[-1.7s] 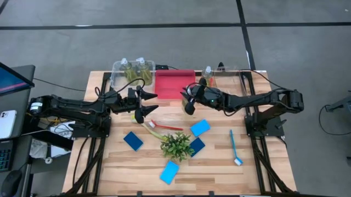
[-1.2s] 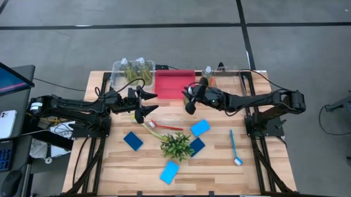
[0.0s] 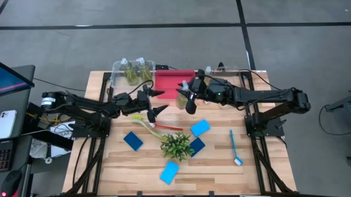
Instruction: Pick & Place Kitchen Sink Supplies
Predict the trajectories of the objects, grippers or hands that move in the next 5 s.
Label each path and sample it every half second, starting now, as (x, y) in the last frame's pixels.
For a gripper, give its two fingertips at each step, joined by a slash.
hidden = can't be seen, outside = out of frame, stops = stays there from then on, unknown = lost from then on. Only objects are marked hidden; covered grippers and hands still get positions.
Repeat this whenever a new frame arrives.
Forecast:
yellow soap pump bottle: (183, 96) (180, 99) (177, 101) (174, 103) (174, 103) (174, 102) (174, 102) (170, 99) (157, 94) (143, 85) (131, 76)
robot's left gripper: (165, 92)/(168, 105) (175, 92)/(178, 105) (179, 93)/(182, 106) (179, 95)/(181, 104) (180, 96)/(181, 104) (179, 95)/(181, 103) (179, 95)/(181, 103) (176, 92)/(178, 100) (163, 86)/(165, 94) (148, 78)/(151, 86) (133, 66)/(138, 73)
robot's right gripper: (183, 85)/(185, 81) (178, 90)/(179, 87) (174, 94)/(175, 90) (174, 93)/(175, 89) (174, 94)/(175, 89) (174, 94)/(175, 89) (174, 98)/(176, 87) (184, 96)/(185, 85) (193, 98)/(195, 87) (191, 98)/(193, 88) (191, 95)/(194, 86)

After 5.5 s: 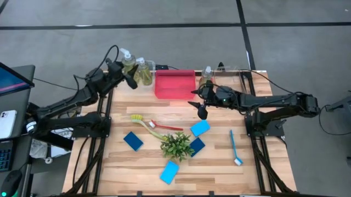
yellow soap pump bottle: (131, 67) (137, 67) (141, 69) (142, 73) (142, 76) (142, 79) (142, 81) (143, 82) stops
robot's left gripper: (131, 59)/(137, 64) (137, 60)/(144, 64) (144, 63)/(150, 67) (147, 67)/(152, 72) (144, 73)/(152, 78) stops
robot's right gripper: (191, 99)/(193, 90) (190, 101)/(193, 91) (190, 101)/(193, 91) (190, 101)/(193, 92) (191, 102)/(193, 93) (193, 101)/(196, 91) (196, 102)/(199, 92) stops

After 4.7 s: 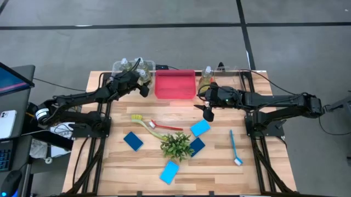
robot's left gripper: (142, 74)/(150, 81) (143, 73)/(151, 81) (144, 74)/(152, 82) (142, 70)/(151, 77) (142, 69)/(151, 76) (134, 64)/(143, 70) (145, 79)/(147, 90) (150, 86)/(151, 98) stops
robot's right gripper: (197, 103)/(199, 94) (197, 103)/(199, 94) (197, 103)/(199, 94) (197, 103)/(199, 94) (203, 99)/(205, 89) (213, 85)/(220, 77) (212, 88)/(218, 81) (213, 91)/(219, 83) (215, 88)/(221, 80) (214, 85)/(221, 78) (209, 80)/(215, 73)

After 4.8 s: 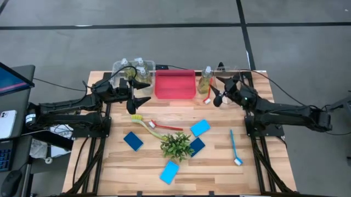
yellow soap pump bottle: (205, 81) (205, 81) (205, 81) (205, 81) (206, 81) (206, 80) (204, 82) (194, 94) (178, 106) (168, 110) (161, 111)
robot's left gripper: (150, 85)/(151, 97) (150, 85)/(151, 97) (150, 85)/(151, 97) (150, 85)/(151, 97) (150, 85)/(151, 97) (150, 85)/(151, 97) (154, 91)/(153, 104) (159, 90)/(159, 103) (162, 93)/(162, 105) (164, 98)/(162, 111) (166, 102)/(163, 115)
robot's right gripper: (211, 83)/(218, 76) (205, 75)/(212, 69) (199, 71)/(206, 65) (201, 69)/(206, 65) (202, 69)/(205, 66) (205, 67)/(207, 65) (209, 70)/(211, 67) (200, 83)/(202, 79) (181, 99)/(182, 94) (168, 101)/(169, 96) (162, 102)/(162, 97)

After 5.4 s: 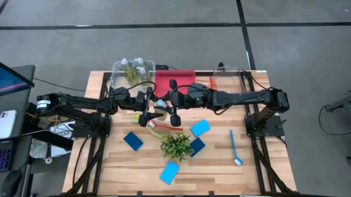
yellow soap pump bottle: (161, 111) (161, 110) (161, 110) (161, 111) (161, 111) (159, 107) (152, 98) (141, 87) (130, 76) (126, 70) (126, 67)
robot's left gripper: (166, 102)/(164, 115) (166, 103)/(164, 113) (166, 103)/(164, 112) (166, 103)/(164, 112) (166, 103)/(164, 112) (165, 101)/(164, 110) (151, 91)/(152, 98) (129, 73)/(135, 78) (120, 67)/(128, 70) (125, 63)/(132, 66) (124, 61)/(131, 64)
robot's right gripper: (162, 101)/(162, 96) (162, 101)/(162, 97) (162, 102)/(162, 97) (163, 105)/(163, 96) (165, 105)/(165, 96) (179, 105)/(178, 97) (192, 109)/(191, 101) (199, 111)/(199, 103) stops

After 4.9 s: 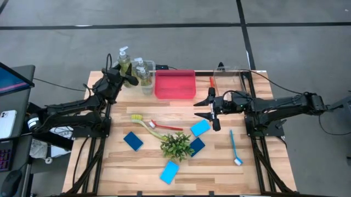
yellow soap pump bottle: (126, 67) (123, 66) (128, 67) (129, 68) (131, 69) (131, 70) (130, 71) (130, 73) (131, 75) (131, 77) (127, 78)
robot's left gripper: (124, 61)/(131, 64) (121, 60)/(129, 62) (126, 62)/(133, 64) (130, 64)/(137, 67) (129, 65)/(136, 67) (128, 65)/(136, 67) (128, 65)/(136, 67) (126, 66)/(136, 69) (129, 69)/(138, 72) (128, 70)/(137, 73) (123, 70)/(134, 73)

